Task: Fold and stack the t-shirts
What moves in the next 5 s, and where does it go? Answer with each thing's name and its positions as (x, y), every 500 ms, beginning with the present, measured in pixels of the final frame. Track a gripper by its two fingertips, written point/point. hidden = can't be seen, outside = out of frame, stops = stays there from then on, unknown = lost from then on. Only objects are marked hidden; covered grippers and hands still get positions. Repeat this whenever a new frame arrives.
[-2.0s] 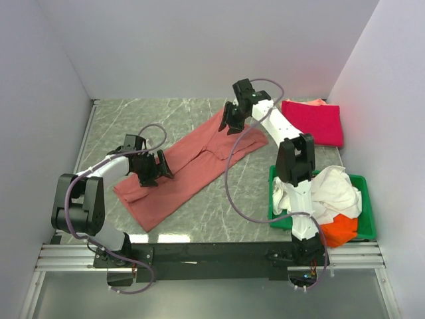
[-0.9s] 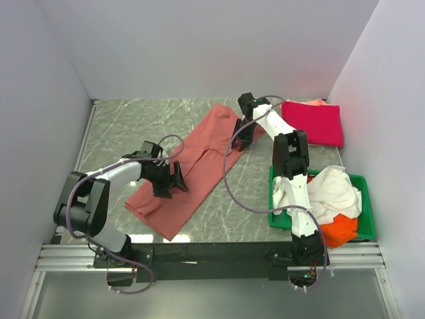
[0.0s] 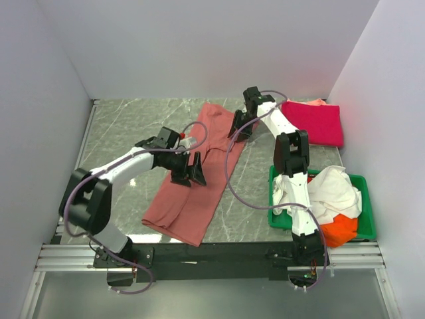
salmon pink t-shirt: (200, 173) (200, 173) (201, 174) (208, 173) (210, 173) (210, 173) (210, 173) (210, 173) (210, 173) (213, 175) (213, 175)
robot's left gripper: (191, 186)/(206, 184) (178, 200)/(194, 199) (178, 215)/(195, 213) (195, 215)/(210, 213) (194, 198)/(210, 199) (167, 207)/(186, 204) (162, 213)/(180, 209) (160, 218)/(178, 214) (160, 218)/(178, 214) (163, 225)/(179, 223) (166, 235)/(180, 231)
robot's right gripper: (229, 137)/(236, 141) (229, 137)/(237, 141) (228, 152)/(235, 155) (230, 148)/(236, 151) (230, 141)/(237, 144) (224, 190)/(232, 191) (217, 229)/(226, 230) (219, 241)/(229, 242) (220, 242)/(225, 243) (232, 244)/(232, 244) (234, 244)/(234, 244)

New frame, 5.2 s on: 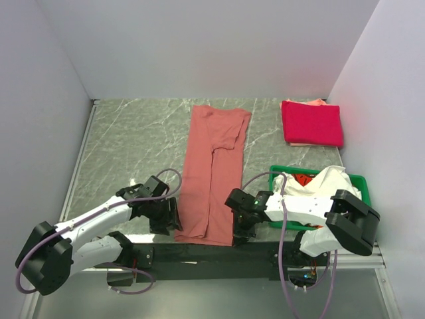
salmon pink t-shirt: (213, 175) (213, 175) (213, 175) (214, 172) (215, 167) (216, 159) (216, 151) (216, 148) stops
robot's left gripper: (169, 233)/(182, 229) (172, 235)/(179, 233) (175, 237)/(180, 236) (179, 235)/(179, 235) (186, 219)/(186, 219) (191, 203)/(191, 203) (192, 171)/(192, 171) (193, 154)/(193, 154) (192, 150)/(195, 149) (177, 143)/(190, 138) (177, 178)/(190, 175)
robot's right gripper: (234, 244)/(234, 244) (234, 243)/(234, 243) (234, 242)/(234, 242) (235, 240)/(235, 240) (238, 225)/(238, 225) (241, 198)/(241, 198) (243, 175)/(243, 175) (241, 159)/(241, 159) (239, 154)/(243, 155) (238, 153)/(247, 156) (235, 184)/(243, 187)

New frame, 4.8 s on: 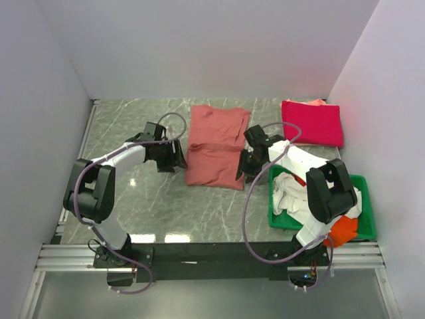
salmon pink t-shirt: (216, 148) (216, 148) (216, 148) (216, 148) (216, 148) (216, 148) (217, 149) (217, 150) (218, 150) (218, 150) (219, 161)
robot's left gripper: (175, 171)/(188, 167) (179, 180)/(191, 177) (181, 182)/(192, 179) (187, 182)/(191, 181) (186, 182)/(186, 182) (178, 182)/(185, 181) (180, 186)/(190, 183) (184, 188)/(193, 186) (190, 190)/(190, 190) (186, 184)/(186, 184) (181, 184)/(181, 184)
robot's right gripper: (236, 179)/(245, 182) (236, 187)/(243, 189) (238, 186)/(241, 188) (238, 186)/(241, 187) (243, 185)/(243, 185) (243, 187)/(244, 187) (243, 189)/(245, 190) (242, 189)/(245, 190) (243, 190)/(243, 190) (245, 186)/(245, 186) (246, 198)/(246, 198)

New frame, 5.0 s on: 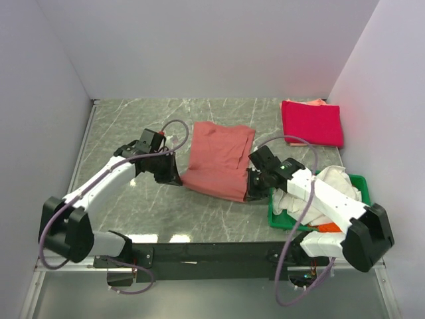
salmon pink t-shirt: (219, 161) (220, 160) (222, 158) (222, 155) (222, 152) (220, 151) stops
robot's left gripper: (181, 184)/(181, 184) (183, 172)/(183, 172) (193, 151)/(193, 151) (195, 137)/(195, 137) (194, 134)/(194, 134) (191, 134)/(192, 133) (176, 137)/(186, 131) (183, 147)/(193, 141) (184, 149)/(191, 145) (188, 150)/(189, 149) (189, 150)/(189, 150)
robot's right gripper: (246, 199)/(246, 199) (251, 188)/(251, 188) (256, 165)/(256, 165) (255, 145)/(255, 145) (252, 138)/(252, 138) (243, 135)/(251, 137) (237, 128)/(252, 135) (239, 147)/(254, 154) (238, 145)/(252, 153) (236, 145)/(249, 152) (227, 145)/(238, 153)

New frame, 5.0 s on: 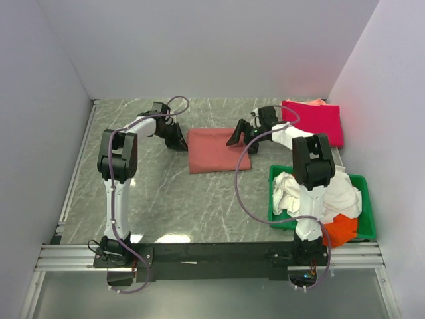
salmon pink t-shirt: (218, 151) (213, 152) (232, 146) (265, 136) (289, 123) (295, 120) (298, 118) (301, 115) (306, 113) (307, 115) (308, 118)
robot's left gripper: (189, 150)/(189, 150) (189, 151)/(192, 149) (179, 149)/(190, 144) (173, 152)/(183, 145) (172, 152)/(182, 145) stops
robot's right gripper: (227, 146)/(238, 153) (226, 154)/(226, 154) (248, 142)/(249, 142) (279, 128)/(280, 127) (298, 109)/(299, 109) (302, 105)/(303, 105) (306, 105)/(308, 104) (309, 100)/(311, 100) (318, 101)/(320, 101) (319, 109)/(320, 109) (322, 109)/(339, 109)

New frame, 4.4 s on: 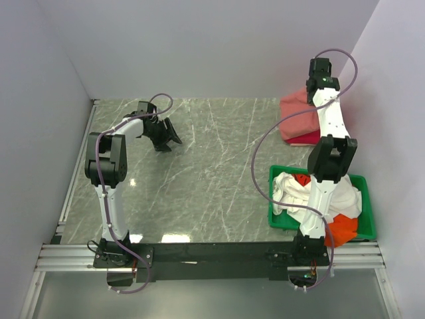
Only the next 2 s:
robot's left gripper: (171, 150)/(182, 143) (170, 150)/(181, 144) (168, 146)/(179, 140) (160, 143)/(172, 137) (152, 147)/(165, 141)
robot's right gripper: (319, 105)/(321, 105) (320, 110)/(334, 110) (320, 116)/(338, 116) (264, 112)/(284, 114) (228, 151)/(246, 151)

